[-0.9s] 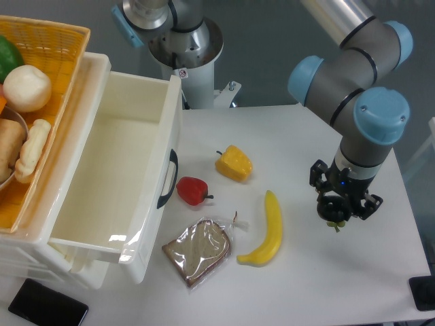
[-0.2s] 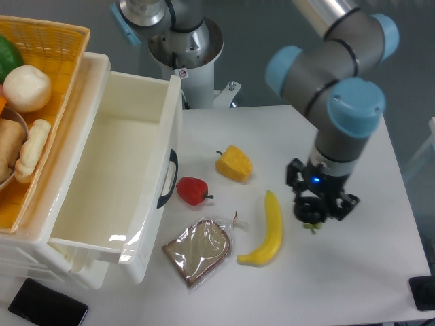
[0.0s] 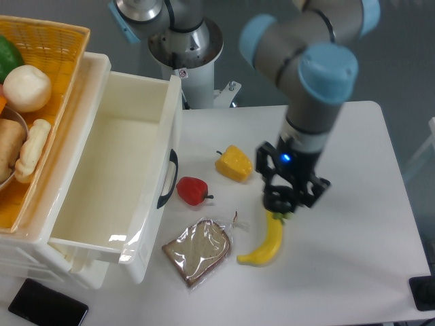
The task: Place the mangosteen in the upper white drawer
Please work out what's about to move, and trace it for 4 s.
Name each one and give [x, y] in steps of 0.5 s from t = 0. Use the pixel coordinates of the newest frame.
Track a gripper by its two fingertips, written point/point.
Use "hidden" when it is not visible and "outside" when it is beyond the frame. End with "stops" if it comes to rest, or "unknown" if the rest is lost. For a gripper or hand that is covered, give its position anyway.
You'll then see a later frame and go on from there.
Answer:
dark mangosteen with green stem: [279, 202] [213, 173] [149, 139] [130, 146] [124, 159] [128, 177] [134, 181] stops
gripper: [286, 207]/[279, 202] [210, 177]/[203, 172] [149, 140]/[143, 134] [129, 149]/[125, 142] [131, 160]/[122, 145] [132, 166]/[113, 132] [128, 156]/[102, 124] [196, 160]/[158, 135] [287, 192]/[247, 173]

